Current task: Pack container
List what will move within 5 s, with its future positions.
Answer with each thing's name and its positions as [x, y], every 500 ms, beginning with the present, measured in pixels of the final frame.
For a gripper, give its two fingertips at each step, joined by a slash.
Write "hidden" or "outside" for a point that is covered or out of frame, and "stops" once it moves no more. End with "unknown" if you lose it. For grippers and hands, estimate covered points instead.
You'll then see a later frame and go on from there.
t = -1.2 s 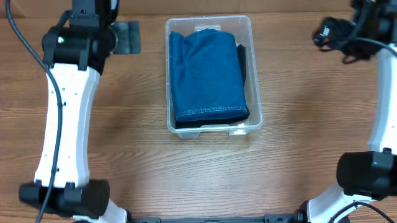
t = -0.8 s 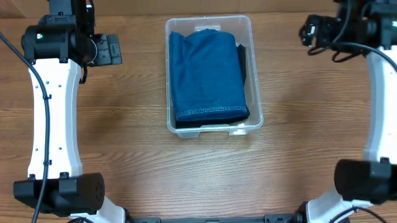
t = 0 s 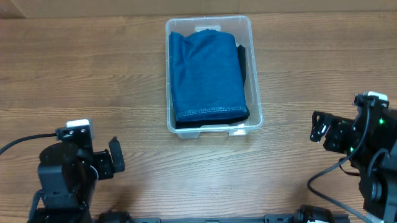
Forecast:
robot's left gripper: [74, 144]/[115, 138] [79, 155]/[118, 149] [79, 155]/[118, 150] [79, 156]/[119, 150] [79, 156]/[119, 150] [79, 156]/[119, 150] [76, 163]/[116, 156] [87, 131]/[123, 126] [92, 134]/[127, 130] stops
robot's right gripper: [314, 115]/[351, 123] [311, 118]/[347, 127] [309, 126]/[350, 128] [297, 116]/[335, 114] [284, 127]/[317, 125] stops

